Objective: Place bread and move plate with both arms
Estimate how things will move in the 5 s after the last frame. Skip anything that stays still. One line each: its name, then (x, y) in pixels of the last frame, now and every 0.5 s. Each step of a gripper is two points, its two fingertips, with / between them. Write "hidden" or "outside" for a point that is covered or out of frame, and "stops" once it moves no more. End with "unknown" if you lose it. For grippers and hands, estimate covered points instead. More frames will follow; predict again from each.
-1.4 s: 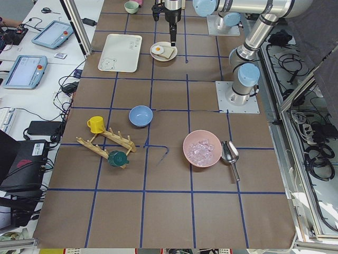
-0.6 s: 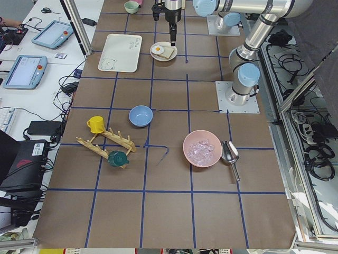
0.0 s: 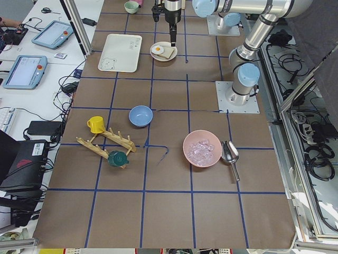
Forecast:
robot's left gripper: (173, 47)/(172, 36) (172, 48)/(172, 37) (172, 48)/(171, 37) (170, 49)/(170, 38) (162, 50)/(162, 38) (164, 52)/(164, 42) (167, 47)/(167, 36) stops

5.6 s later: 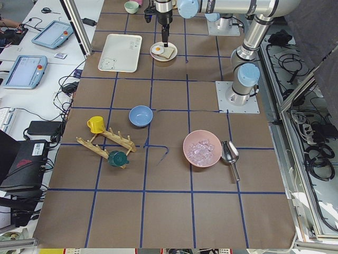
plain bread slice: hidden hidden hidden (158, 21) (160, 41) (162, 44) (164, 47) stops
robot's left gripper: (166, 47)/(167, 37) (166, 47)/(167, 37) (166, 47)/(167, 36) (166, 48)/(166, 37) (166, 49)/(166, 38) (166, 49)/(166, 38) (166, 49)/(166, 38) (166, 49)/(166, 38) (165, 50)/(165, 39) (161, 51)/(161, 40) (162, 53)/(162, 41)
robot's right gripper: outside outside outside (159, 11)/(159, 11) (161, 34)/(161, 34) (165, 39)/(165, 39) (165, 40)/(165, 40) (160, 37)/(161, 36) (151, 17)/(154, 12) outside outside

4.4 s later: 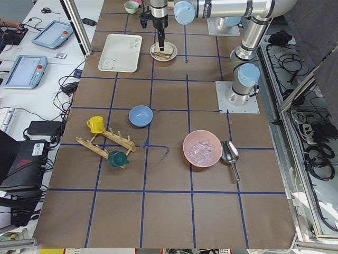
plain bread slice: (164, 48) (164, 48) (164, 48) (164, 48) (164, 48) (163, 48) (162, 48) (159, 46) (156, 43) (151, 40) (141, 40)
round cream plate: (164, 51) (164, 51) (164, 51) (164, 51) (164, 51) (163, 51) (162, 51) (159, 49) (156, 47) (151, 43) (142, 43)
bread slice with fried egg: (164, 51) (164, 51) (164, 51) (164, 51) (164, 51) (163, 51) (162, 51) (159, 49) (156, 47) (151, 43) (142, 43)
robot's left gripper: (162, 51)/(161, 40) (161, 52)/(162, 40) (163, 58)/(163, 48) (165, 62)/(165, 54) (165, 64)/(164, 57) (164, 65)/(164, 58) (163, 63)/(163, 61) (161, 60)/(161, 59) (160, 55)/(160, 55) (156, 52)/(156, 51) (145, 48)/(144, 47)

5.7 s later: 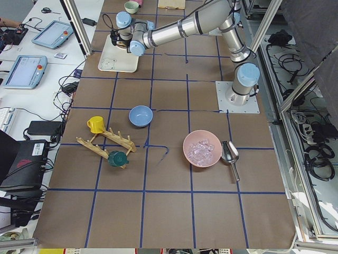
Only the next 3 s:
round cream plate: (127, 43) (125, 45) (124, 47) stops
bread slice with fried egg: (127, 43) (125, 45) (124, 47) stops
robot's left gripper: (129, 51)/(129, 50) (123, 55)/(123, 54) (123, 57)/(123, 56) (123, 59)/(123, 50) (128, 56)/(127, 44) (137, 53)/(136, 41) (150, 52)/(148, 41)

